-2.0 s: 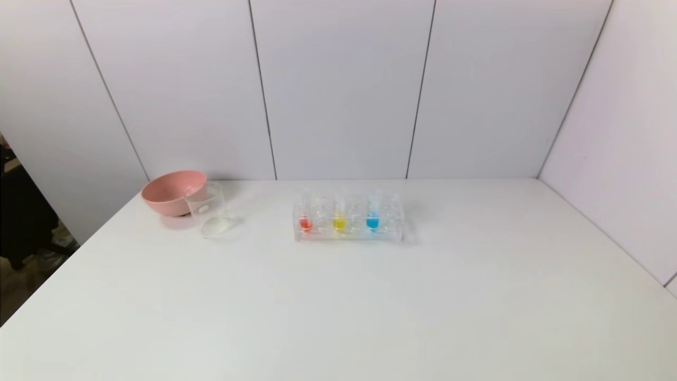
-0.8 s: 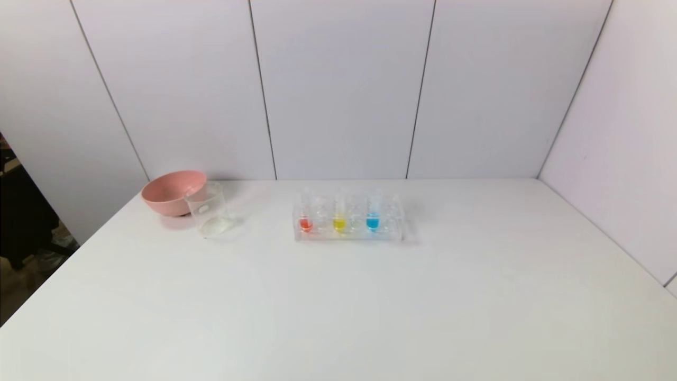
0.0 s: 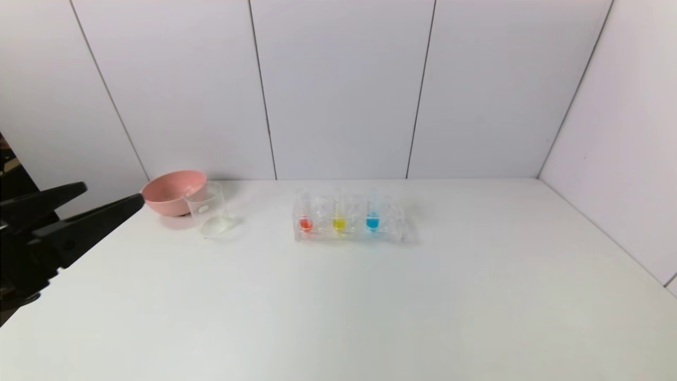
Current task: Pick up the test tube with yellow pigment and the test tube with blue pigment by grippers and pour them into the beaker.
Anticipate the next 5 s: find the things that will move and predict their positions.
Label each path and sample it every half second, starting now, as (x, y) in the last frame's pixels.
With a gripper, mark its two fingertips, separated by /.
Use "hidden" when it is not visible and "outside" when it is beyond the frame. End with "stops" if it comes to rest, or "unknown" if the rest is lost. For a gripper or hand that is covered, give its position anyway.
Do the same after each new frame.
robot's left gripper: (89, 181)/(142, 189) (209, 167)/(265, 173) (270, 188)/(328, 194) (293, 202)/(346, 207) (307, 204)/(356, 208) (312, 194)/(358, 195) (310, 195)/(355, 196) (310, 193)/(354, 193) (319, 193)/(343, 193) (326, 191)/(336, 191) (324, 181)/(334, 181)

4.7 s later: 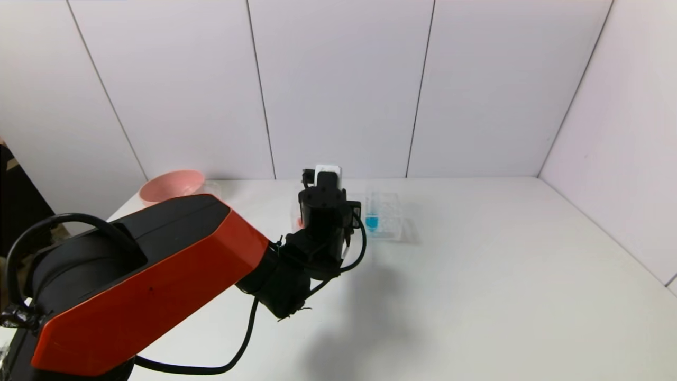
test tube with yellow liquid: hidden hidden hidden hidden (257, 132) (179, 138) (121, 145) (121, 151) (120, 157) (120, 164) (118, 168)
robot's left gripper: (325, 186)/(335, 186) (323, 172)/(334, 172) (327, 157)/(338, 157) (315, 138)/(327, 138) (242, 109)/(254, 108) (151, 110)/(163, 109) (98, 129)/(110, 128) (103, 133)/(115, 134) (111, 141)/(122, 142) (109, 144)/(120, 145) (108, 146)/(119, 149)

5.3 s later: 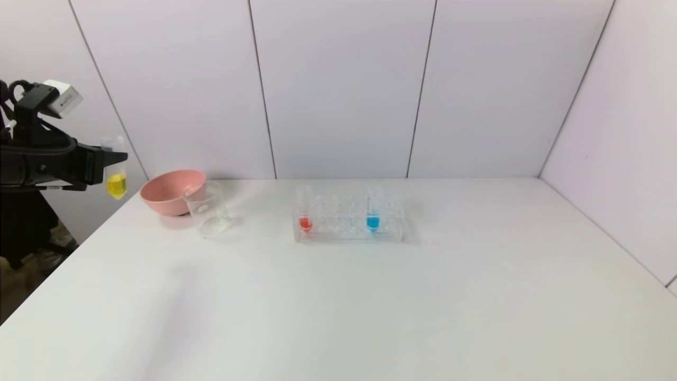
test tube with yellow liquid: (115, 168) (124, 184) (135, 182) (141, 184) (142, 185) (144, 184) (146, 184) (147, 186) (152, 187) (156, 186) (158, 184)
robot's left gripper: (107, 147)/(118, 150) (125, 163)/(133, 169) (138, 163)/(144, 169) (145, 165)/(151, 171) (148, 163)/(153, 170) (152, 166)/(156, 174) (153, 169)/(155, 177) (155, 172)/(157, 180) (162, 173)/(164, 182) (166, 172)/(166, 181) (168, 171)/(168, 180)

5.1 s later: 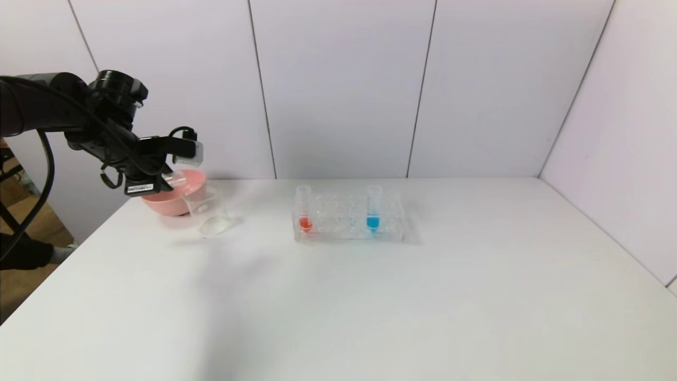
test tube with yellow liquid: (159, 184) (160, 182) (163, 178) (165, 176) (165, 175) (165, 172) (165, 171) hidden hidden hidden (147, 145)
robot's left gripper: (168, 171)/(168, 180) (167, 169)/(166, 179) (171, 166)/(170, 175) (171, 165)/(170, 174) (170, 165)/(169, 174) (171, 162)/(169, 172) (171, 163)/(168, 172) (174, 149)/(173, 159) (162, 98)/(169, 107) (146, 104)/(157, 107) (147, 124)/(158, 125)

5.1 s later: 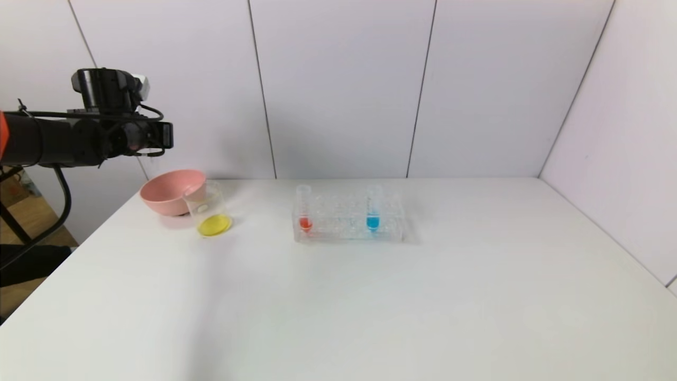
test tube with yellow liquid: (147, 145) (152, 158) (155, 167) (161, 176) (169, 186) (173, 193) (175, 196) (175, 196) (175, 196) hidden hidden
robot's left gripper: (147, 125)/(158, 126) (143, 138)/(154, 138) (146, 144)/(156, 144) (148, 150)/(159, 149) (136, 150)/(170, 149) (123, 138)/(171, 137) (116, 120)/(169, 117) (83, 130)/(146, 120) (108, 142)/(173, 130) (169, 170)/(232, 164) (227, 177)/(286, 175)

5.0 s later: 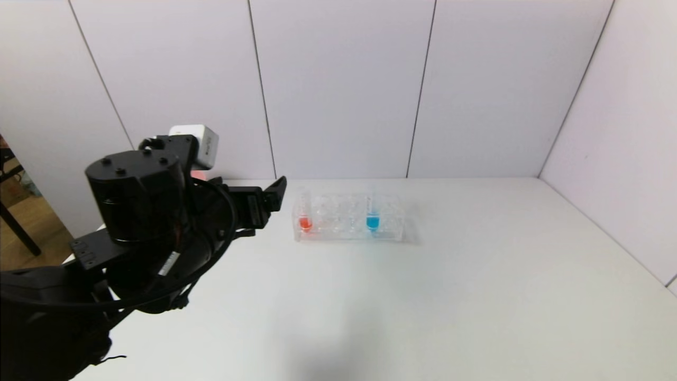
robot's left gripper: (227, 177)/(286, 175) (295, 184)/(351, 185) (332, 191)/(385, 193) (345, 193)/(396, 195) (345, 192)/(392, 194) (348, 194)/(384, 195) (363, 195)/(373, 195) (362, 192)/(372, 192) (362, 182)/(373, 182) (369, 167)/(380, 167) (360, 148)/(372, 149)

